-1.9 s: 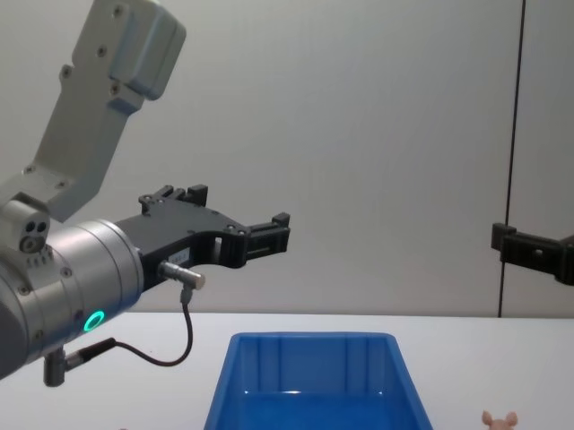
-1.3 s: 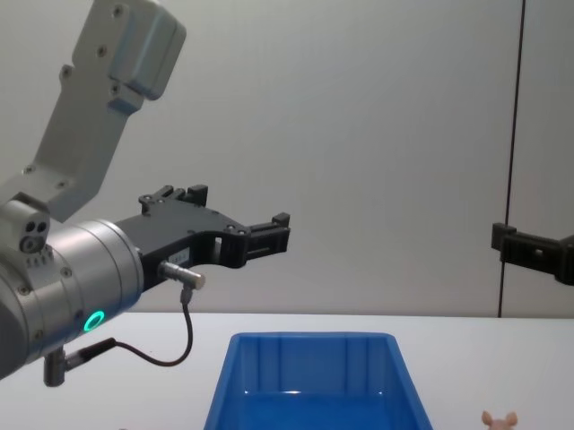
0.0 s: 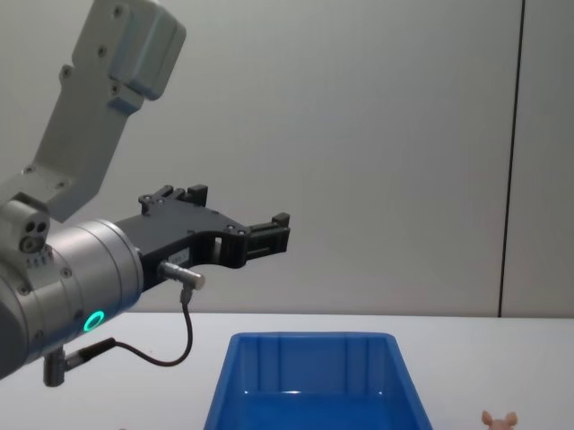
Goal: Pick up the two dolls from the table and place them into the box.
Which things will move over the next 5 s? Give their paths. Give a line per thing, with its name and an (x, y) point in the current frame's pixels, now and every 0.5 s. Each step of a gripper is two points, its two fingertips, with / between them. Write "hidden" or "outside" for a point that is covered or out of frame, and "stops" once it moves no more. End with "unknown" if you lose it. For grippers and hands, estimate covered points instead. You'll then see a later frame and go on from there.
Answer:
blue toy figure: hidden hidden hidden hidden hidden (551, 390) (463, 338) (406, 332) (369, 357) (331, 382) (317, 391)
right gripper: outside (572, 404)/(572, 379) outside outside outside (535, 392)/(559, 377) (450, 339)/(481, 326) (415, 324)/(455, 308) (415, 334)/(463, 312) (414, 344)/(471, 316) (452, 368)/(514, 340)

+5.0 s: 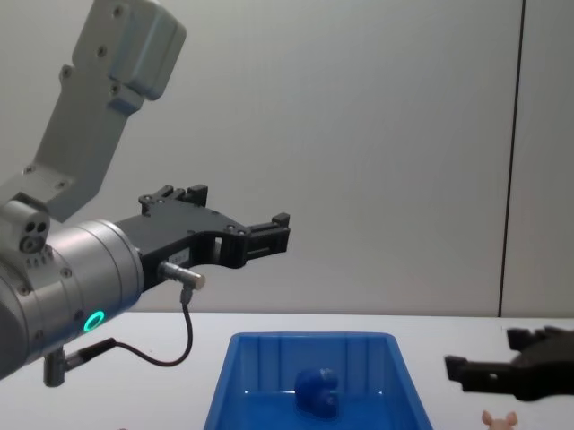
pink toy pig: (500, 425) (500, 425) (500, 425) (490, 427) (498, 421) (504, 368) (444, 320) (375, 334) (298, 391) (252, 426) (252, 426)
right gripper: (452, 368)/(514, 340) (475, 421)/(537, 391) (475, 428)/(535, 428) (489, 428)/(529, 428) (495, 428)/(528, 428) (493, 391)/(527, 377) (434, 340)/(468, 326) (401, 325)/(442, 308) (385, 333)/(439, 312) (397, 334)/(457, 310) (433, 334)/(491, 308)

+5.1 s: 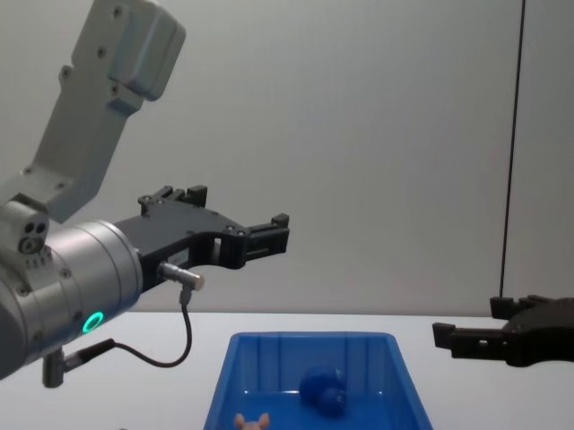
brown toy lion: (123, 428) (123, 428) (123, 428) (123, 428) (123, 428) (123, 428) (137, 428) (134, 426) (143, 340) (228, 284) (280, 302)
left gripper: (199, 195)/(282, 228) (161, 224)/(245, 259) (95, 295)/(185, 331) (62, 363)/(152, 400) (66, 405)/(153, 428) (82, 428)/(168, 428) (97, 428)/(152, 428) (110, 428)/(152, 428) (121, 336)/(162, 353) (204, 283)/(243, 303) (254, 274)/(296, 297)
right gripper: (439, 335)/(497, 308) (449, 336)/(506, 308) stops

